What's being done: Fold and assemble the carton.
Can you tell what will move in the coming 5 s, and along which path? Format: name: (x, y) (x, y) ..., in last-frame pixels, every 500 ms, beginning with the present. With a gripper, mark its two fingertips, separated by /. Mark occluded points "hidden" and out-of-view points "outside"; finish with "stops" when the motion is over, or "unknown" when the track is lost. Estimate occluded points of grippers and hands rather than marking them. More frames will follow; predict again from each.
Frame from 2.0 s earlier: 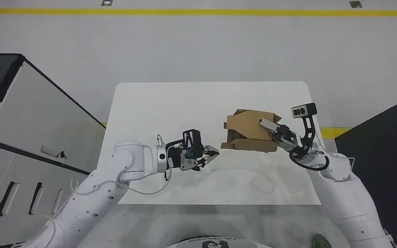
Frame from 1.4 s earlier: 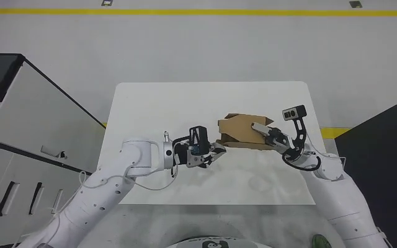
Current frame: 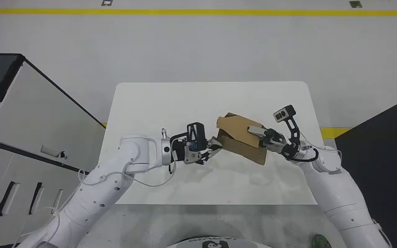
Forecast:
robot's left gripper: (224, 150)/(224, 150) (219, 148)/(219, 148) (221, 146)/(221, 147) (225, 150)/(225, 150) (225, 152)/(225, 152) (221, 149)/(221, 150) (227, 150)/(227, 151) (225, 142)/(228, 161) (228, 144)/(231, 161) (231, 149)/(233, 162) (237, 155)/(237, 167)
robot's right gripper: (246, 130)/(246, 130) (251, 128)/(250, 128) (252, 134)/(251, 134) (246, 140)/(246, 140) (247, 138)/(247, 138) (252, 133)/(251, 133) (251, 135)/(251, 135) (250, 135)/(250, 135) (249, 134)/(249, 134) (247, 129)/(247, 129) (246, 128)/(246, 128)

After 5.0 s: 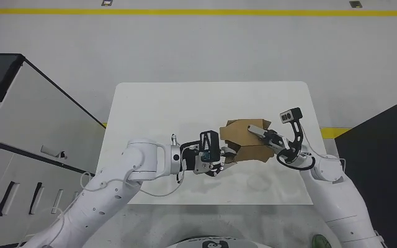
brown cardboard carton: (247, 141) (244, 141) (249, 138) (253, 135) (257, 132) (253, 131) (250, 133) (248, 136) (248, 138) (250, 136) (248, 140)
robot's left gripper: (237, 155)/(237, 167) (238, 156)/(238, 168) (239, 156)/(239, 168) (231, 140)/(233, 152) (220, 144)/(221, 144) (236, 154)/(236, 155) (233, 149)/(233, 150) (233, 150)/(233, 150) (233, 149)/(233, 150) (228, 146)/(228, 147) (225, 145)/(225, 145)
robot's right gripper: (246, 128)/(246, 128) (243, 129)/(243, 129) (241, 130)/(241, 130) (247, 128)/(247, 128) (264, 121)/(264, 121) (254, 120)/(254, 120) (252, 126)/(251, 126) (249, 129)/(249, 129) (248, 131)/(248, 132) (254, 125)/(254, 125) (251, 131)/(251, 131)

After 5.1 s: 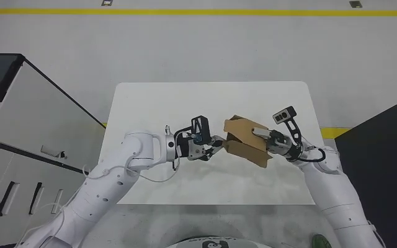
brown cardboard carton: (247, 141) (247, 142) (247, 143) (244, 143) (243, 140) (247, 140) (247, 141) (249, 141) (256, 136) (255, 132) (253, 133)
robot's left gripper: (227, 146)/(227, 147) (229, 146)/(229, 147) (230, 147)/(230, 147) (230, 147)/(230, 148) (230, 146)/(230, 147) (230, 147)/(230, 148) (235, 152)/(235, 152) (229, 145)/(229, 146) (229, 145)/(229, 145) (235, 146)/(235, 146) (243, 144)/(243, 145)
robot's right gripper: (250, 132)/(250, 132) (247, 135)/(247, 135) (247, 139)/(247, 139) (242, 136)/(242, 136) (244, 135)/(243, 135) (248, 134)/(248, 134) (244, 138)/(243, 138) (251, 135)/(251, 135) (256, 130)/(256, 130) (259, 123)/(259, 124) (253, 126)/(253, 126)

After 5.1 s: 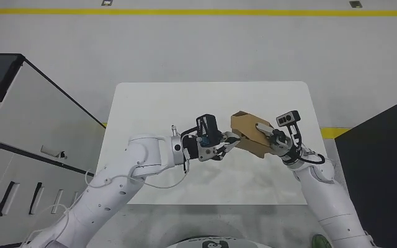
brown cardboard carton: (252, 134) (253, 134) (254, 135) (251, 139) (247, 143) (251, 139) (254, 135) (255, 136) (254, 138) (254, 140) (253, 142)
robot's left gripper: (242, 142)/(242, 142) (242, 143)/(242, 144) (237, 139)/(237, 139) (232, 136)/(233, 136) (241, 142)/(241, 142) (244, 139)/(245, 140) (237, 137)/(237, 138) (245, 144)/(245, 144) (249, 147)/(249, 147) (245, 142)/(245, 142) (248, 147)/(248, 148)
robot's right gripper: (253, 126)/(253, 126) (253, 129)/(253, 129) (256, 128)/(255, 128) (252, 132)/(252, 132) (243, 136)/(243, 136) (243, 137)/(242, 137) (256, 126)/(256, 126) (253, 131)/(253, 131) stops

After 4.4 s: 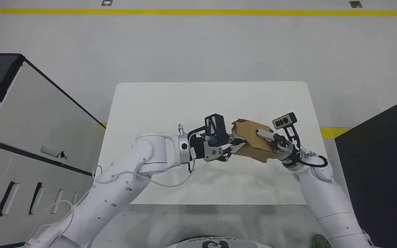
robot's left gripper: (247, 144)/(248, 145) (246, 146)/(246, 146) (250, 148)/(250, 149) (236, 132)/(236, 133) (232, 123)/(232, 124) (240, 132)/(240, 133) (241, 132)/(241, 132) (241, 130)/(241, 130) (248, 135)/(248, 136) (248, 134)/(249, 134) (247, 132)/(247, 133)
robot's right gripper: (253, 133)/(253, 133) (254, 133)/(254, 133) (252, 134)/(252, 134) (257, 133)/(257, 133) (254, 141)/(254, 141) (251, 142)/(251, 142) (251, 138)/(251, 138) (257, 133)/(257, 133) (262, 131)/(262, 131) stops

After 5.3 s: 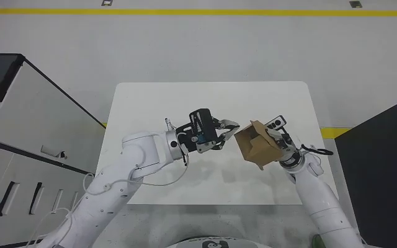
robot's left gripper: (241, 128)/(241, 128) (250, 136)/(250, 137) (253, 140)/(253, 141) (253, 143)/(253, 144) (252, 141)/(252, 142) (254, 143)/(254, 144) (254, 144)/(254, 144) (250, 137)/(250, 137) (249, 137)/(249, 138) (259, 148)/(259, 149) (256, 144)/(256, 144)
robot's right gripper: (263, 133)/(262, 133) (259, 136)/(259, 136) (256, 137)/(256, 138) (255, 139)/(254, 139) (255, 139)/(255, 140) (253, 139)/(253, 140) (254, 138)/(254, 138) (258, 136)/(257, 136) (259, 132)/(258, 132) stops

